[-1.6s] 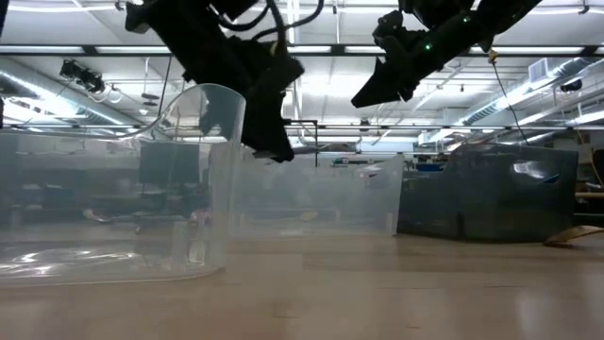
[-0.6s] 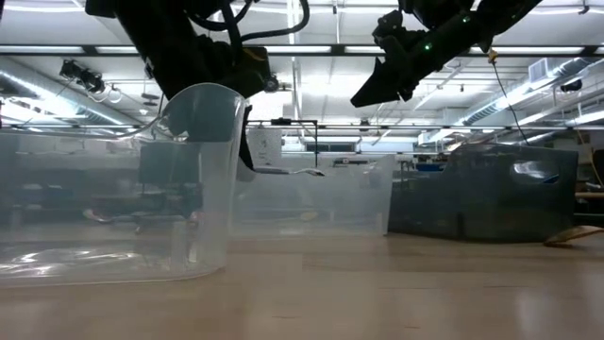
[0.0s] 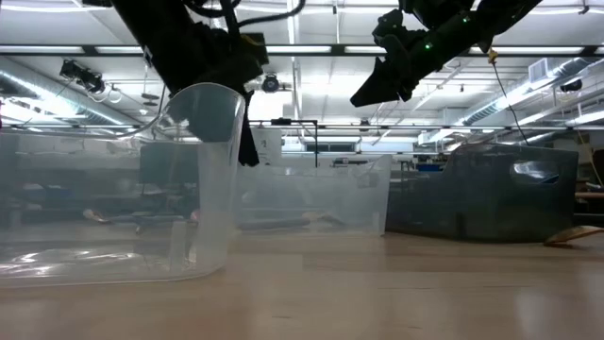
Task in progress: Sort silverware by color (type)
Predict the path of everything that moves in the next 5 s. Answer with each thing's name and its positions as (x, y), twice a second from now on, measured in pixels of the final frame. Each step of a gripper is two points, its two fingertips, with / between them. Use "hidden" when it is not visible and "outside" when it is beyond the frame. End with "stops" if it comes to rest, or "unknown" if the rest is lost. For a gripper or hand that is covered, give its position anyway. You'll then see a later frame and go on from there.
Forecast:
grey-handled metal spoon: (138, 218) (138, 218) (137, 218) (136, 218) (136, 218) (138, 217) (146, 213) (154, 210) (163, 204) (197, 179) (234, 140)
robot's left gripper: (244, 163)/(255, 164) (231, 140)/(238, 144) (197, 145)/(206, 147) (167, 184)/(175, 185) (172, 206)/(177, 207) (161, 229)/(165, 231) (160, 229)/(162, 230) (174, 195)/(176, 196) (176, 193)/(178, 192) (195, 182)/(198, 180) (241, 141)/(242, 139)

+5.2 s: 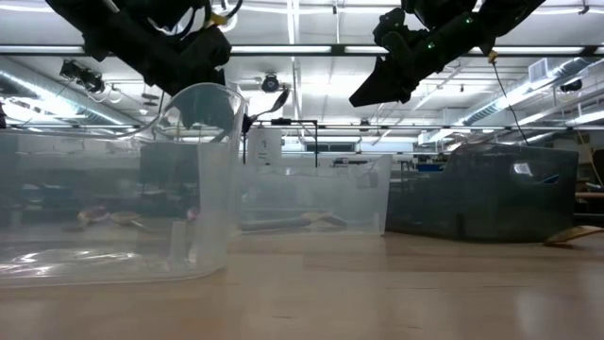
grey-handled metal spoon: (245, 123) (253, 114) (259, 112) (260, 136) (261, 160) (265, 181) (272, 197) (280, 213) (285, 222) stops
clear plastic bin: (299, 195) (299, 195) (298, 195) (293, 195) (287, 195) stops
robot's left gripper: (249, 128)/(251, 125) (259, 104)/(261, 100) (265, 124)/(267, 120) (284, 157)/(287, 154) (266, 181)/(269, 179) (256, 190)/(262, 186) (259, 173)/(266, 165) (236, 142)/(244, 137) (215, 157)/(224, 154) (184, 168)/(193, 165) (141, 175)/(153, 171)

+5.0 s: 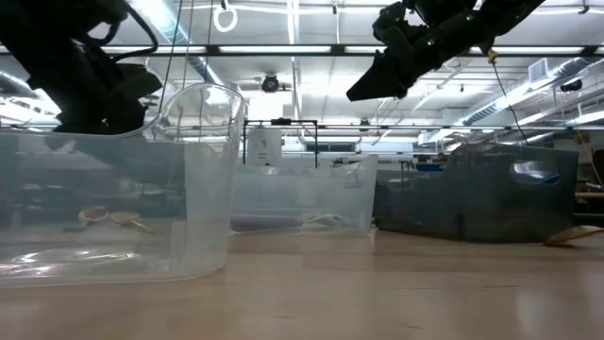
wooden spoon: (133, 222) (133, 222) (133, 222) (133, 222) (136, 223) (142, 224) (142, 223) (140, 212) (139, 182) (126, 142) (109, 93)
robot's left gripper: (141, 175)/(153, 171) (132, 175)/(149, 172) (116, 202)/(135, 203) (113, 213)/(136, 216) (127, 226)/(149, 228) (126, 230)/(142, 232) (125, 233)/(127, 233) (138, 209)/(139, 210) (147, 183)/(148, 182) (149, 146)/(150, 145) (151, 86)/(151, 85)
robot's right gripper: (347, 93)/(349, 97) (349, 93)/(349, 96) (351, 101)/(350, 104) stops

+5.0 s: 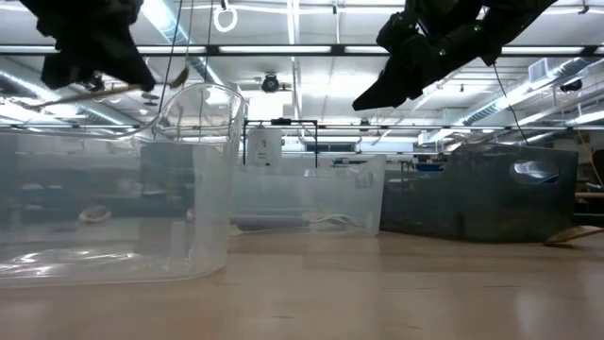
wooden spoon: (109, 93) (101, 45) (99, 38) (87, 125) (85, 164) (83, 198) (83, 206) (85, 236) stops
robot's left gripper: (151, 86)/(151, 85) (157, 32)/(157, 30) (139, 45)/(139, 43) (113, 130)/(113, 129) (101, 165)/(102, 164) (89, 202)/(90, 201) (88, 203)/(92, 200) (108, 156)/(120, 140) (142, 107)/(153, 103) (134, 130)/(144, 130) (112, 157)/(125, 156)
robot's right gripper: (354, 103)/(353, 106) (354, 103)/(353, 106) (354, 103)/(353, 106) (355, 104)/(353, 107) (357, 107)/(355, 110) (410, 48)/(404, 55) (424, 37)/(418, 44) (415, 41)/(410, 48) (407, 46)/(402, 52) stops

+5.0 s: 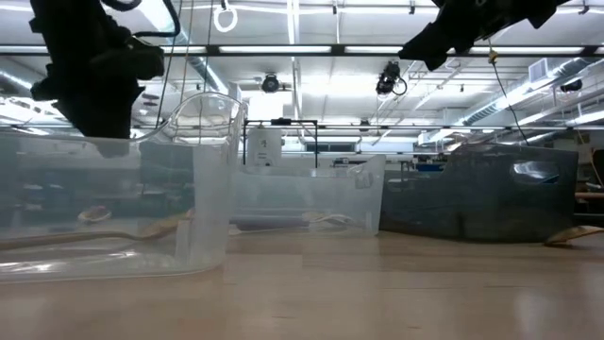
wooden spoon: (587, 233) (587, 233) (587, 233) (587, 233) (587, 233) (587, 233) (587, 230) (562, 202) (492, 96) (387, 17) (346, 9)
robot's left gripper: (112, 157)/(125, 156) (203, 107)/(210, 104) (243, 56)/(246, 52) (259, 41)/(263, 36) (261, 46)/(266, 41) (262, 46)/(265, 40) (262, 46)/(266, 39) (265, 39)/(268, 31) (279, 50)/(281, 38) (311, 31)/(314, 12) (329, 31)/(334, 12)
robot's right gripper: (404, 48)/(399, 54) (419, 85)/(417, 93) (520, 111)/(517, 122) outside outside outside outside outside (465, 81)/(464, 83) outside outside

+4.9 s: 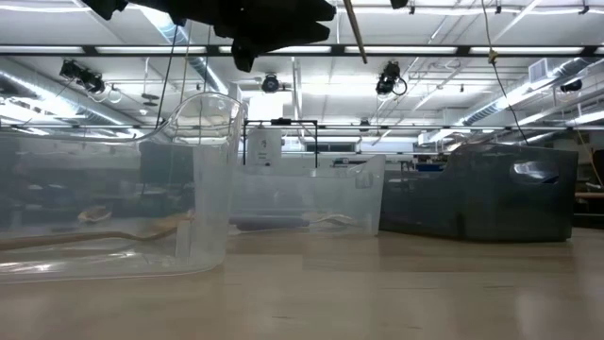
wooden spoon: (349, 9) (334, 5) (327, 2) (327, 2) (285, 2) (136, 17) (92, 43) (80, 89) (75, 134) (91, 108) (91, 132)
robot's left gripper: (328, 33)/(333, 14) (333, 13)/outside outside outside outside (171, 14)/(170, 8) (60, 41)/(59, 34) outside outside outside/(1, 158) outside
robot's right gripper: outside outside outside outside outside (426, 4)/(418, 27) (407, 82)/(403, 97) (388, 101)/(384, 108) (387, 99)/(381, 108) (390, 101)/(382, 109) (393, 100)/(383, 110)

